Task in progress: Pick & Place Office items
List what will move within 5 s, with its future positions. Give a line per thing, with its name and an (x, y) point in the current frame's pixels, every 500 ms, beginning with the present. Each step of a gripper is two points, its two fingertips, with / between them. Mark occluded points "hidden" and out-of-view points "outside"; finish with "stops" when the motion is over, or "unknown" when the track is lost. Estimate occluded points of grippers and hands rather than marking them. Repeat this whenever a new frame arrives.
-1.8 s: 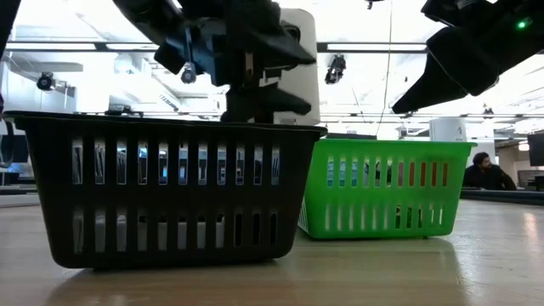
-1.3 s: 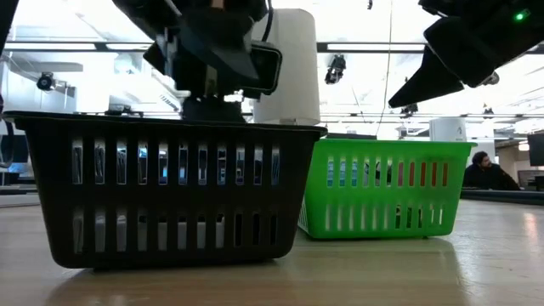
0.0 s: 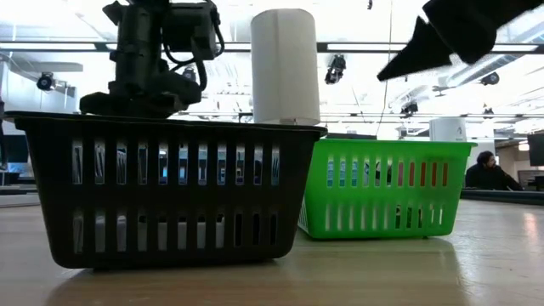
robot's left gripper: (131, 162)/(146, 161) (111, 165)/(135, 168) (88, 183)/(114, 187) (95, 209)/(121, 209) (96, 209)/(120, 209) (102, 208)/(120, 209) (129, 180)/(146, 178) (220, 113)/(234, 98) (265, 43)/(274, 15) (288, 19)/outside outside
robot's right gripper: (379, 79)/(380, 78) (366, 45)/(366, 43) (362, 41)/(362, 38) (362, 42)/(361, 40) (361, 41)/(361, 39) (361, 41)/(361, 39) (360, 37)/(361, 34) (373, 3)/(377, 0) outside outside outside

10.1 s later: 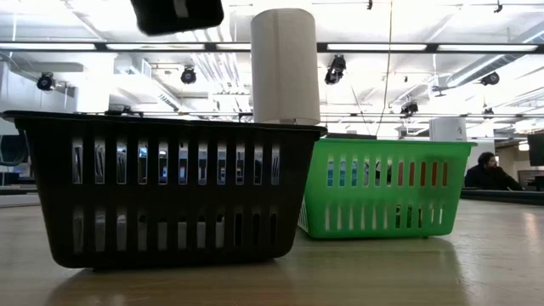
white tape roll pack: hidden hidden hidden hidden hidden hidden hidden hidden (347, 98) (361, 113) (367, 130)
robot's left gripper: outside outside outside outside outside outside outside (106, 35)/outside (120, 88)/(107, 24) (127, 118)/(130, 70) (149, 151)/(154, 125)
robot's right gripper: outside outside outside outside outside outside outside (270, 8)/(266, 16) (355, 117)/(350, 117) (360, 104)/(346, 116) (320, 69)/(310, 84)

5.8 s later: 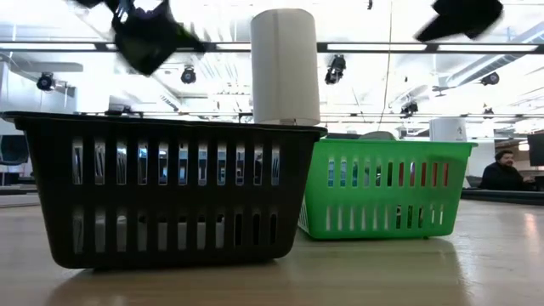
robot's left gripper: (204, 45)/outside (224, 6)/outside (138, 71)/(136, 69) (98, 105)/(87, 107) (129, 142)/(111, 151) (133, 165)/(114, 172) (135, 170)/(117, 175) (126, 182)/(108, 187) (131, 181)/(115, 188) (128, 185)/(111, 191) (115, 202)/(105, 205)
robot's right gripper: (430, 11)/(413, 40) (442, 42)/(424, 80) (407, 47)/(399, 76) (355, 78)/(357, 97) (344, 98)/(349, 113) stops

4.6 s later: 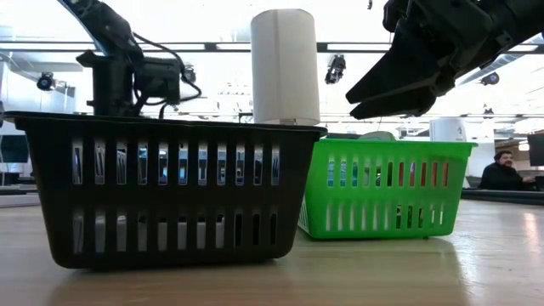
small teal box: hidden hidden hidden (173, 93) (194, 37) (201, 6) (200, 1) (199, 0) hidden hidden hidden
robot's left gripper: (124, 190)/(108, 195) (126, 197)/(116, 200) (177, 146)/(171, 145) (179, 118)/(171, 111) (186, 69)/(177, 45) (201, 18)/outside (185, 24)/outside (194, 15)/outside (193, 11)/outside outside outside
robot's right gripper: (347, 101)/(350, 116) (347, 101)/(350, 116) (350, 106)/(352, 120) (349, 98)/(346, 109) (309, 34)/(297, 20) (236, 34)/(232, 7) (237, 26)/(237, 2) outside outside outside outside

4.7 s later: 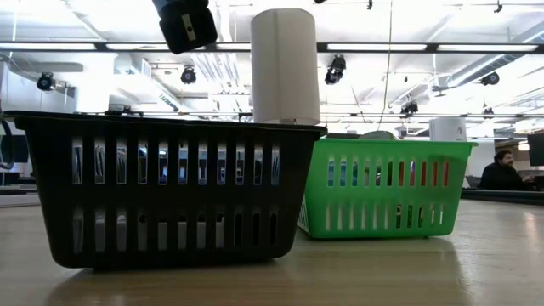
small teal box: hidden hidden hidden hidden hidden hidden hidden hidden (317, 74) (344, 89) (355, 118)
robot's left gripper: outside outside outside outside (197, 9)/outside (200, 15)/outside (178, 11)/outside (182, 16)/outside (183, 59)/(193, 44) (185, 43)/(191, 27) (184, 43)/(190, 27)
robot's right gripper: outside outside outside outside outside outside (234, 9)/(231, 5) (312, 82)/(306, 79) (320, 62)/(317, 67) (351, 64)/(346, 74) (359, 119)/(355, 123)

